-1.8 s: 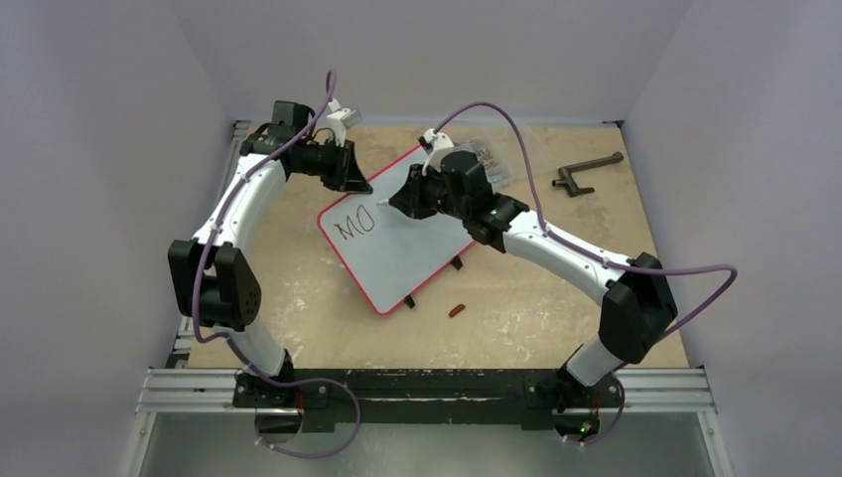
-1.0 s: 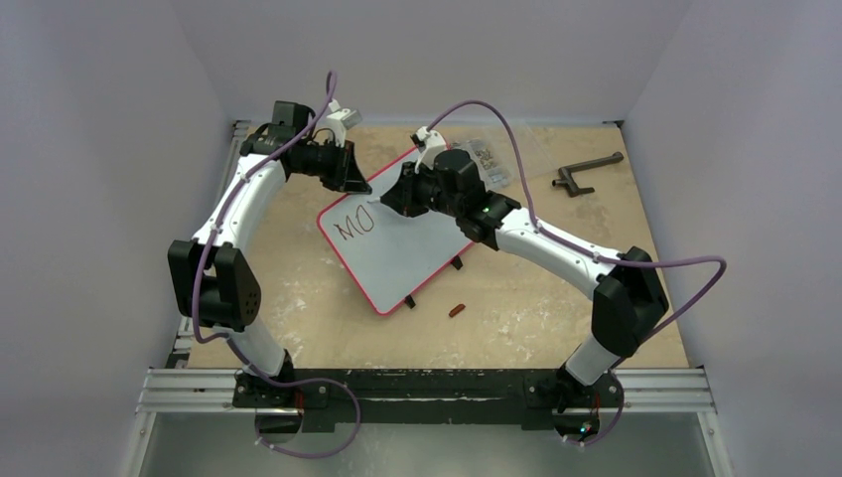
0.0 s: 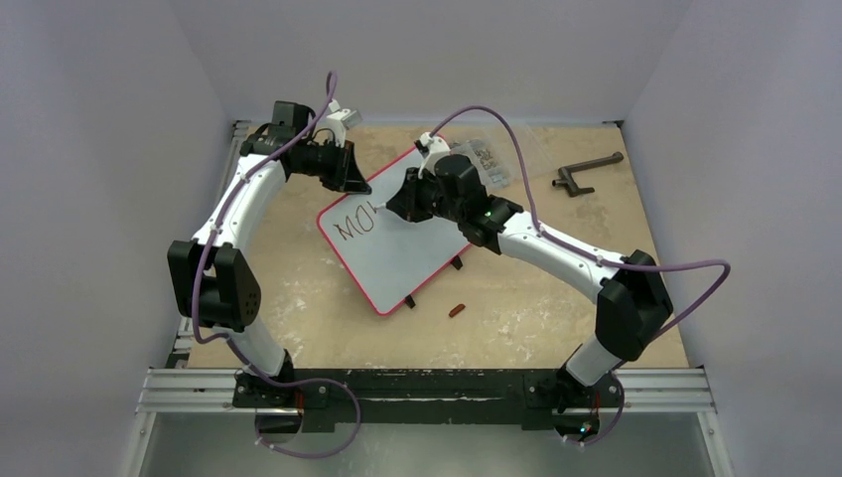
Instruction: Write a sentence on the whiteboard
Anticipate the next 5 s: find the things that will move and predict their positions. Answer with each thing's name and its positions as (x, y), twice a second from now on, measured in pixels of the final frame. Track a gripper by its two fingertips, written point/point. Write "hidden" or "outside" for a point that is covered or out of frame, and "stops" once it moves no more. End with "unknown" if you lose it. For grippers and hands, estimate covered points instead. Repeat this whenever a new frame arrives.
white marker pen: (391, 206) (387, 199) (392, 189) (399, 195) (396, 202) (398, 200) (399, 194) (392, 196) (394, 202) (401, 206) (411, 203)
robot's right gripper: (390, 203)/(393, 203) (387, 194)/(389, 194) (391, 185)/(393, 185) (401, 196)/(404, 196) (396, 201)/(398, 201) (396, 200)/(399, 199) (399, 192)/(402, 191) (390, 195)/(392, 194) (394, 204)/(396, 203) (400, 207)/(403, 206) (410, 206)/(413, 205)

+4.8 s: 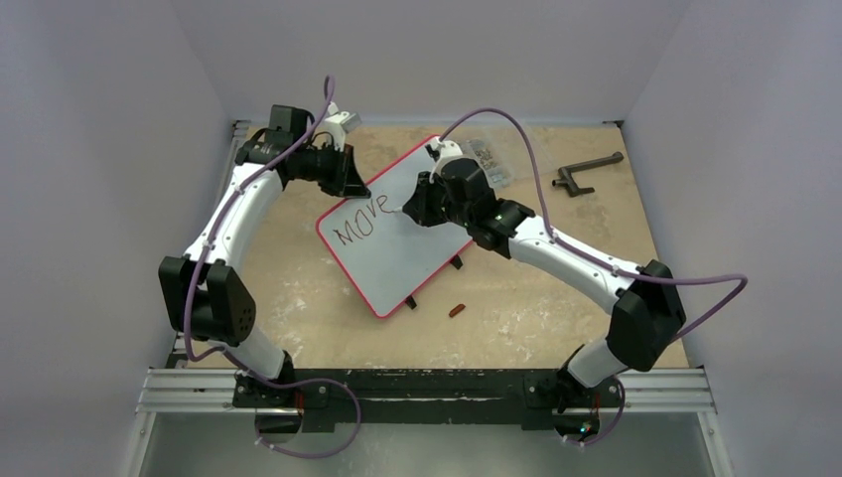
white marker pen: (407, 208) (421, 191) (429, 183) (425, 189) (422, 195) (421, 196) (422, 195) (422, 194) (420, 183) (419, 173) (425, 173)
robot's right gripper: (407, 207)/(409, 206) (420, 192)/(423, 191) (421, 180)/(424, 179) (414, 180)/(417, 179) (419, 195)/(422, 195) (419, 194)/(422, 193) (415, 178)/(418, 177) (420, 189)/(423, 189) (421, 186)/(424, 186) (419, 171)/(421, 171) (432, 167)/(435, 167)

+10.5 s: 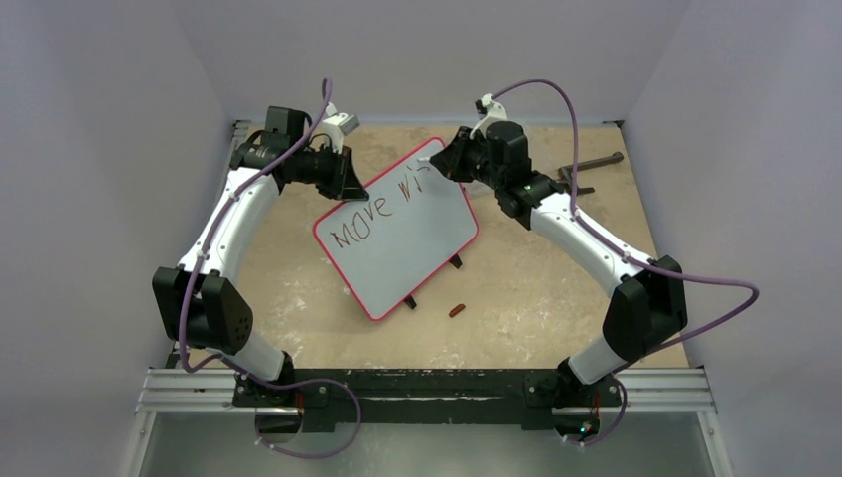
white marker pen: (434, 159) (439, 176) (443, 179) (447, 167) (446, 153) (442, 152) (447, 172) (447, 171) (445, 162) (451, 164) (455, 172)
robot's right gripper: (433, 159)/(436, 160) (436, 172)/(439, 172) (444, 183)/(447, 183) (446, 167)/(449, 167) (446, 150)/(449, 150) (441, 151)/(444, 151) (445, 172)/(448, 172) (449, 181)/(451, 181) (444, 161)/(447, 162) (451, 163)/(453, 163) (454, 175)/(457, 175)

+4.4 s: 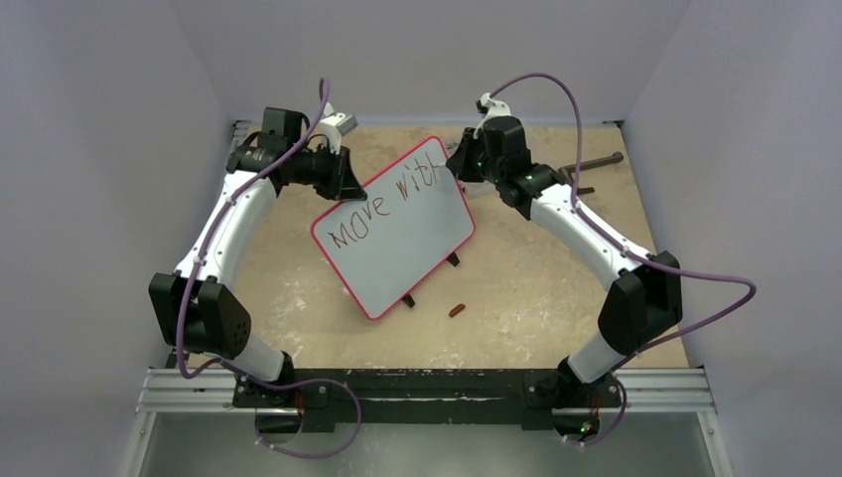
white marker pen: (450, 163) (455, 171) (459, 178) (459, 182) (441, 202) (424, 229) (404, 249) (390, 258) (381, 267) (373, 270) (370, 266)
robot's right gripper: (450, 163)/(453, 163) (454, 173)/(456, 173) (459, 176)/(462, 176) (460, 177)/(463, 177) (440, 200)/(443, 200) (422, 233)/(425, 232) (401, 253)/(403, 251) (388, 259)/(390, 257) (381, 263)/(383, 262) (373, 269)/(375, 268) (368, 264)/(370, 262)

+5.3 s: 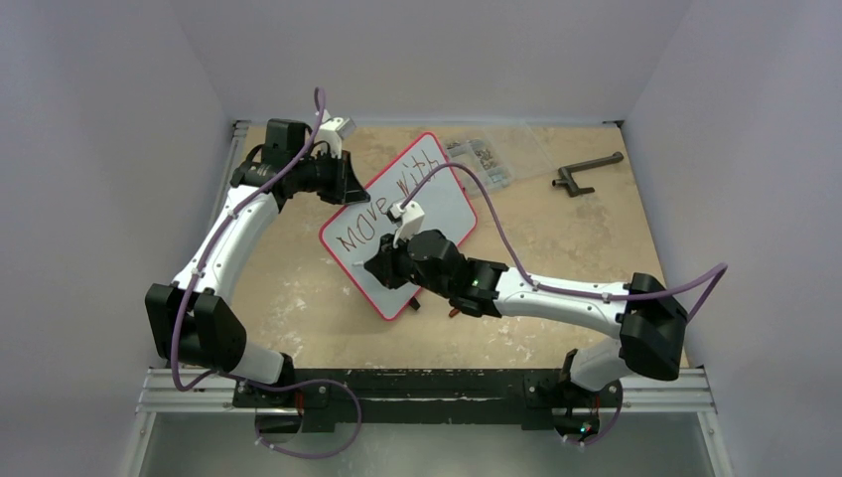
white marker pen: (368, 265) (376, 282) (378, 287) (368, 267) (370, 260) (374, 262) (375, 267) (372, 271) (385, 255) stops
robot's right gripper: (367, 264)/(370, 262) (375, 279)/(378, 278) (377, 285)/(380, 284) (365, 263)/(368, 261) (369, 258)/(372, 257) (377, 257)/(379, 256) (376, 265)/(379, 263) (371, 268)/(374, 266) (384, 254)/(387, 252) stops

